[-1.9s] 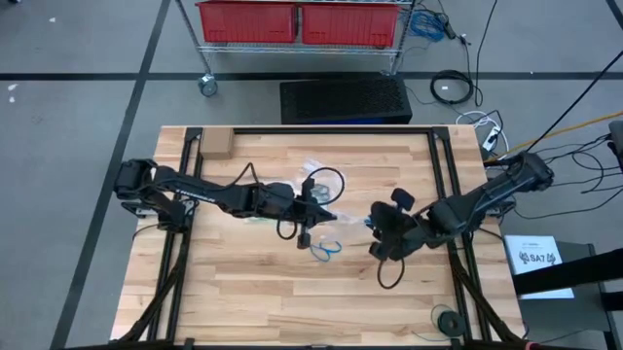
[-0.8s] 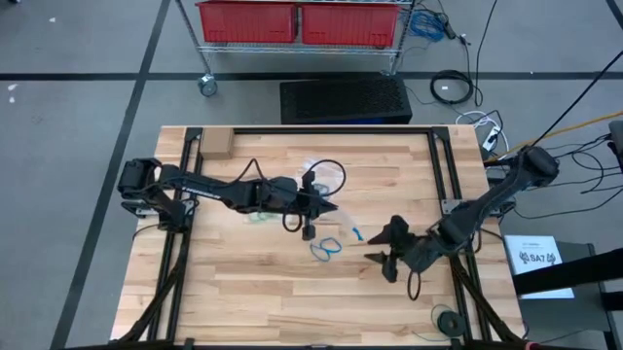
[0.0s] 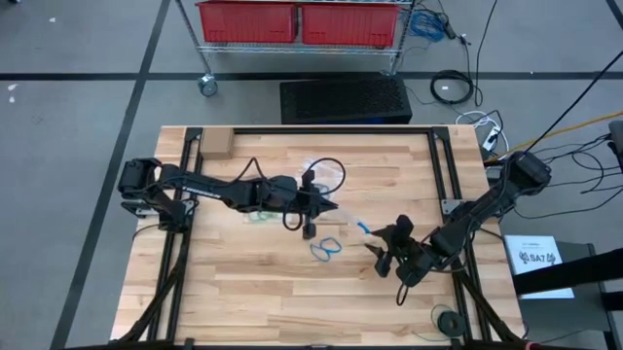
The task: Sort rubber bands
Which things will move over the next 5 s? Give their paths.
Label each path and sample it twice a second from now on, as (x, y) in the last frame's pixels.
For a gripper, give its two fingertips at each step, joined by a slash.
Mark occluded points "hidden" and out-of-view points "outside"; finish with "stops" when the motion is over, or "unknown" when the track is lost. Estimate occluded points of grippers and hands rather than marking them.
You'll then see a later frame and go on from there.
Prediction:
clear plastic zip bag: (349, 220) (349, 221) (346, 224) (346, 225) (346, 226) (343, 228) (340, 229) (339, 229) (339, 229) (337, 233) (337, 237)
blue rubber band: (363, 227) (362, 231) (359, 234) (363, 237) (367, 240) (359, 228) (346, 230) (346, 232) (345, 229) (342, 234) (354, 240)
robot's left gripper: (337, 206)/(337, 206) (337, 206)/(337, 206) (335, 209)/(335, 209) (334, 209)/(334, 209) (334, 210)/(334, 210) (335, 215)/(335, 215) (336, 215)/(336, 215) (336, 215)/(336, 215) (336, 216)/(336, 216) (336, 218)/(336, 218) (335, 229)/(335, 229)
robot's right gripper: (366, 243)/(371, 233) (368, 237)/(368, 237) (369, 235)/(369, 235) (372, 241)/(372, 241) (376, 239)/(376, 239) (365, 220)/(365, 220) (351, 221)/(351, 221) (351, 225)/(351, 225) (350, 218)/(350, 218) (342, 232)/(343, 229) (360, 235)/(363, 223)

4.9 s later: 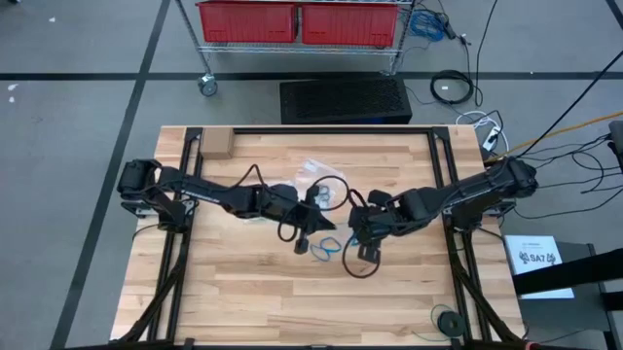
clear plastic zip bag: (337, 237) (337, 234) (337, 230) (338, 227) (338, 227) (338, 227) (338, 227) (338, 227) (338, 229) (338, 231) (333, 224)
blue rubber band: (353, 241) (356, 234) (356, 227) (353, 220) (353, 220) (353, 220) (352, 220) (353, 218) (349, 220) (345, 222) (338, 212)
robot's left gripper: (335, 228)/(335, 228) (332, 224)/(332, 224) (333, 216)/(333, 216) (333, 214)/(333, 214) (333, 214)/(333, 214) (333, 214)/(333, 214) (333, 214)/(333, 214) (333, 215)/(333, 215) (332, 217)/(332, 217) (333, 217)/(333, 217) (333, 210)/(333, 210)
robot's right gripper: (358, 236)/(360, 225) (372, 221)/(374, 208) (364, 243)/(366, 235) (363, 228)/(368, 221) (356, 223)/(361, 216) (359, 218)/(360, 217) (359, 219)/(364, 212) (360, 212)/(361, 212) (350, 209)/(350, 209) (343, 223)/(343, 223) (339, 228)/(342, 217)

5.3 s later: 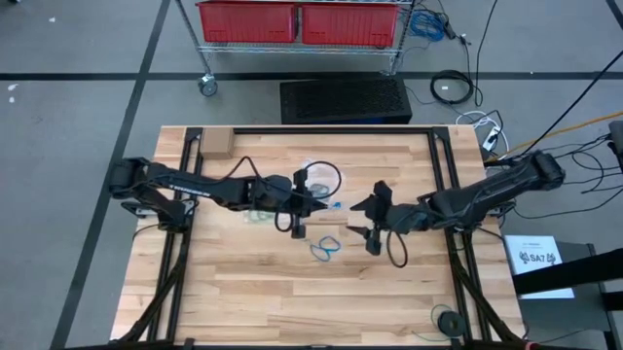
clear plastic zip bag: (329, 219) (313, 210) (297, 204) (296, 205) (298, 207) (302, 209) (305, 208) stops
blue rubber band: (335, 205) (321, 201) (309, 198) (308, 200) (309, 203) (315, 205) (317, 206) (316, 202) stops
blue rubber band: (330, 245) (330, 245) (330, 245) (330, 242) (326, 219) (320, 205) (320, 204) stops
robot's left gripper: (327, 206)/(327, 206) (310, 199)/(310, 199) (294, 193)/(294, 193) (294, 193)/(294, 193) (294, 198)/(294, 198) (299, 201)/(299, 201) (301, 197)/(301, 197) stops
robot's right gripper: (347, 226)/(350, 209) (348, 238)/(352, 223) (337, 243)/(341, 231) (332, 239)/(332, 239) (329, 209)/(329, 209) (329, 188)/(329, 188) (326, 193)/(326, 193) (326, 195)/(326, 195) (329, 191)/(329, 191) (329, 188)/(329, 188) (330, 184)/(330, 184)

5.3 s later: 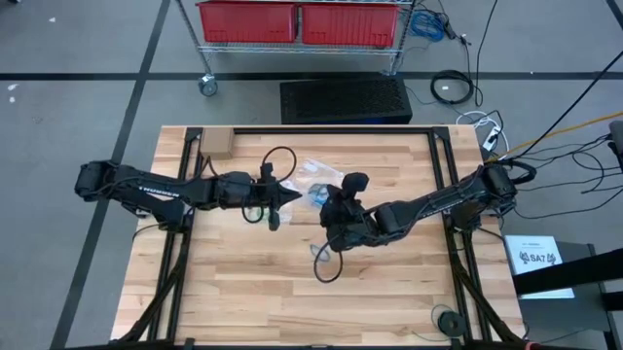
clear plastic zip bag: (307, 205) (306, 205) (306, 204) (306, 205) (306, 206) (309, 208) (314, 208) (319, 209) (324, 209) (323, 209) (315, 201)
blue rubber band: (316, 200) (316, 200) (315, 200) (313, 200) (309, 200) (316, 204) (322, 210) (328, 215) (334, 221) (328, 219) (317, 202)
blue rubber band: (320, 199) (319, 201) (317, 202) (314, 203) (310, 201) (317, 204) (322, 210) (328, 215) (333, 221) (326, 219) (315, 201)
robot's right gripper: (329, 185)/(329, 185) (324, 198)/(324, 198) (319, 204)/(319, 204) (313, 201)/(313, 201) (307, 206)/(309, 199) (326, 210)/(328, 195) (347, 231)/(349, 220) (336, 221)/(339, 214) (342, 212)/(342, 212) (341, 213)/(341, 212) (353, 218)/(357, 208)

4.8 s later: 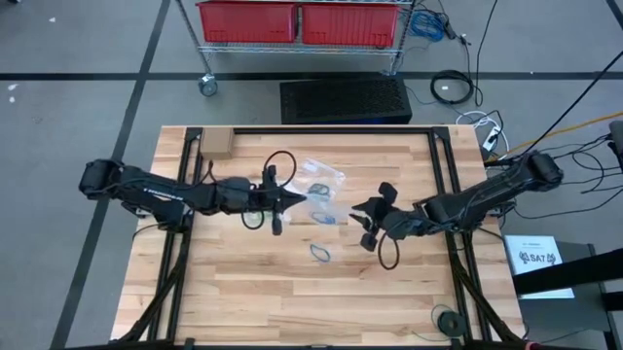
clear plastic zip bag: (322, 209) (312, 197) (310, 197) (309, 199) (308, 206) (308, 209) (308, 208) (307, 203) (306, 201) (306, 207) (307, 212)
blue rubber band: (325, 219) (317, 199) (316, 198) (315, 201) (312, 207) (312, 209) (312, 207) (310, 202) (308, 201) (308, 211) (306, 218)
blue rubber band: (322, 218) (314, 197) (312, 196) (311, 199) (310, 205) (310, 208) (310, 206) (309, 202) (307, 201) (307, 211) (304, 216)
blue rubber band: (319, 253) (319, 253) hidden hidden (312, 231) (310, 228) (310, 218) (311, 206) (308, 202) (308, 212) (305, 217)
robot's left gripper: (307, 197)/(307, 197) (297, 184)/(297, 184) (296, 187)/(296, 187) (296, 191)/(296, 191) (297, 196)/(297, 196) (297, 198)/(297, 198) (297, 198)/(297, 198) (297, 198)/(297, 198) (297, 198)/(297, 198) (297, 198)/(297, 198) (296, 204)/(296, 204)
robot's right gripper: (350, 213)/(352, 208) (341, 243)/(346, 229) (319, 262)/(324, 248) (318, 254)/(321, 248) (317, 249)/(317, 249) (320, 221)/(320, 221) (319, 207)/(319, 207) (316, 205)/(316, 205) (308, 206)/(309, 203) (307, 212)/(313, 195) (342, 212)/(345, 204)

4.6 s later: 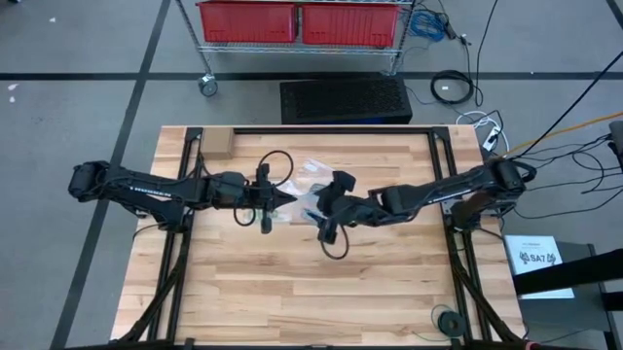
clear plastic zip bag: (306, 208) (307, 213) (319, 215) (325, 238) (325, 246) (327, 251) (325, 254) (325, 250) (323, 248) (323, 247) (327, 257)
blue rubber band: (309, 214) (305, 219) (319, 221) (325, 230) (325, 235) (326, 236) (327, 238) (321, 234) (319, 232) (316, 234) (315, 250)
blue rubber band: (308, 214) (304, 217) (318, 219) (324, 230) (325, 235) (326, 237) (327, 240) (321, 236) (319, 234) (317, 236) (315, 252)
blue rubber band: (309, 215) (305, 218) (319, 220) (325, 231) (326, 236) (327, 237) (327, 239) (321, 235) (319, 233) (317, 235) (316, 251)
robot's left gripper: (297, 198)/(297, 198) (297, 202)/(297, 202) (314, 208)/(314, 208) (319, 248)/(319, 248) (318, 258)/(316, 265) (318, 258)/(315, 272) (308, 237)/(308, 238) (298, 258)/(298, 258) (314, 234)/(314, 235) (311, 224)/(311, 224) (306, 249)/(306, 250)
robot's right gripper: (309, 213)/(315, 195) (350, 213)/(351, 211) (355, 228)/(355, 228) (365, 240)/(365, 240) (352, 263)/(353, 260) (350, 266)/(354, 258) (354, 271)/(354, 270) (354, 246)/(354, 246) (350, 247)/(350, 247) (341, 268)/(341, 268) (363, 244)/(363, 244)

